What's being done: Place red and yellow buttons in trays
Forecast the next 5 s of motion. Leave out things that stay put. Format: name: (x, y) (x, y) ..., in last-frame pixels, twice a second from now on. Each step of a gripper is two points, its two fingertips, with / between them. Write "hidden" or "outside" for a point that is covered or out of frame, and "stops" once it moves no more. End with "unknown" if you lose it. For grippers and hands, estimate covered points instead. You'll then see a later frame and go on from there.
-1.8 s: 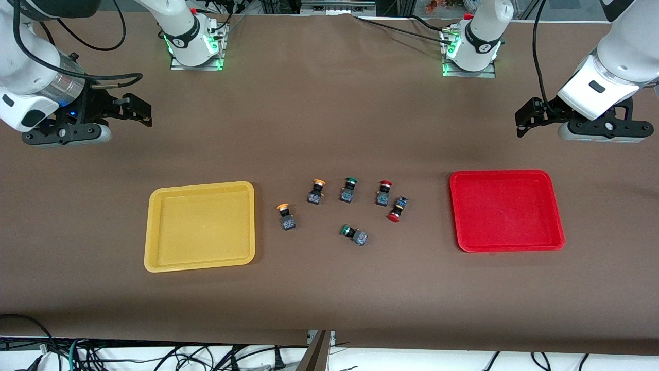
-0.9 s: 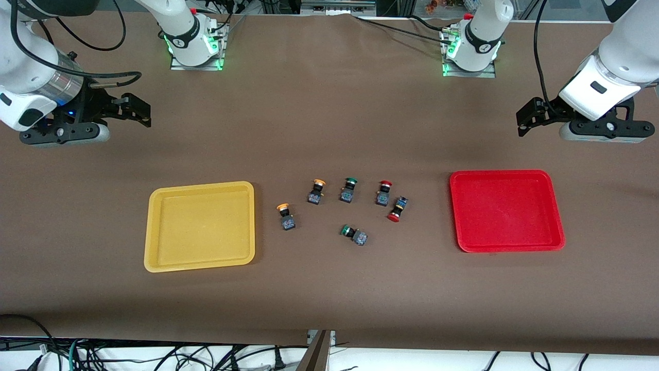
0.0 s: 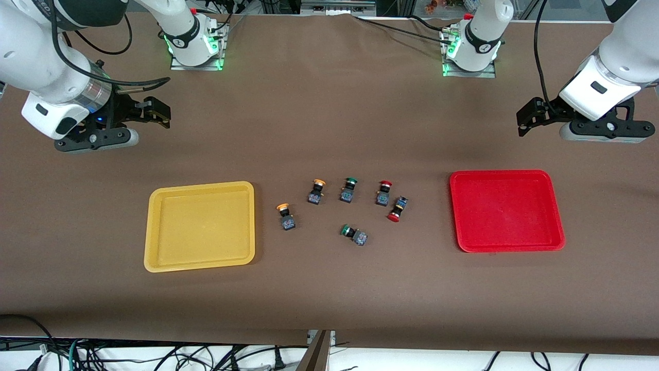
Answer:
yellow push button: (286, 216) (286, 216) (286, 216) (286, 216) (286, 216) hidden hidden hidden hidden hidden (210, 229)
red push button: (397, 209) (397, 209) (397, 209) (397, 209) (397, 209) (397, 209) (397, 209) (397, 209) (397, 209) (414, 208) (430, 206)
robot's left gripper: (521, 133)/(563, 135) (521, 133)/(563, 135) (521, 133)/(563, 135) (521, 133)/(563, 135) (521, 133)/(563, 135) (477, 152)/(513, 157) (420, 203)/(450, 209) (391, 207)/(418, 214) (389, 209)/(409, 214) (394, 211)/(403, 213) (427, 210)/(437, 212)
robot's right gripper: (127, 131)/(166, 125) (129, 131)/(168, 125) (131, 132)/(169, 126) (183, 163)/(217, 153) (252, 211)/(280, 200) (274, 225)/(300, 214) (282, 225)/(293, 221) (241, 219)/(253, 214) (197, 235)/(209, 231) (198, 232)/(224, 223) (259, 201)/(287, 205)

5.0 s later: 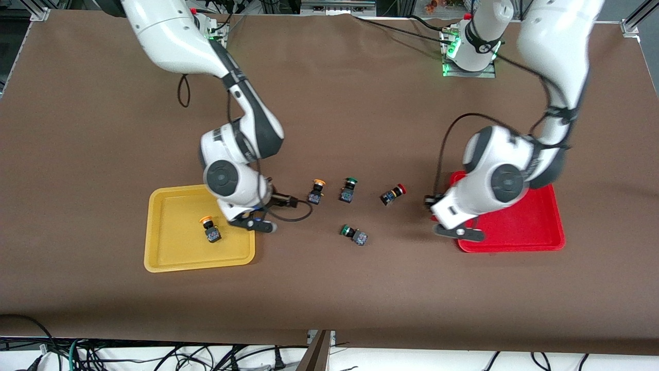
yellow push button: (316, 192) (316, 192) (316, 192) (314, 194) (313, 195) (280, 209) (247, 222) (234, 227) stops
red push button: (431, 206) (469, 206) (490, 206) (490, 206) (490, 206) (490, 206) (490, 206) (490, 206) (490, 206) (490, 206) hidden
red push button: (392, 194) (392, 194) (392, 194) (392, 194) (392, 194) (392, 194) (392, 194) (392, 194) (392, 194) (410, 199) (452, 202)
robot's left gripper: (432, 209)/(442, 211) (498, 206)/(508, 208) (485, 204)/(506, 209) (450, 198)/(478, 192) (400, 200)/(419, 180) (398, 201)/(410, 177) (400, 202)/(407, 177) (393, 208)/(396, 182) (391, 204)/(393, 186) (398, 203)/(399, 194) (454, 205)/(459, 196)
robot's right gripper: (263, 199)/(290, 204) (291, 190)/(314, 200) (311, 178)/(334, 189) (311, 181)/(328, 189) (312, 185)/(322, 190) (281, 196)/(292, 199) (239, 214)/(251, 214) (224, 221)/(237, 221) (211, 221)/(240, 221) (191, 202)/(224, 203) (140, 149)/(177, 148)

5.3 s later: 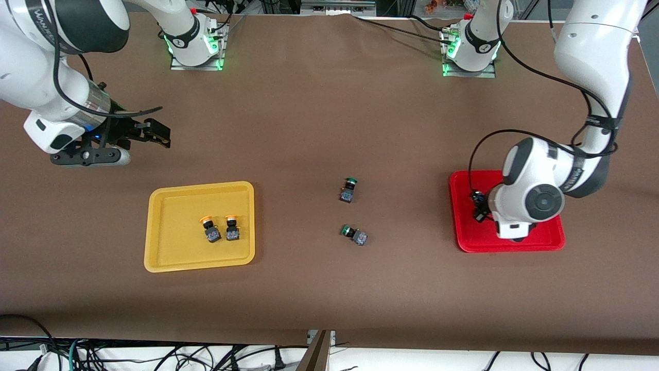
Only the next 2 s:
red push button: (479, 201) (464, 201) stops
robot's left gripper: (477, 205)/(484, 197) (479, 212)/(497, 192) (507, 208)/(536, 189) (537, 166)/(578, 160) (546, 146)/(587, 144)
robot's right gripper: (130, 146)/(167, 145) (118, 144)/(156, 141) (114, 144)/(153, 140) stops

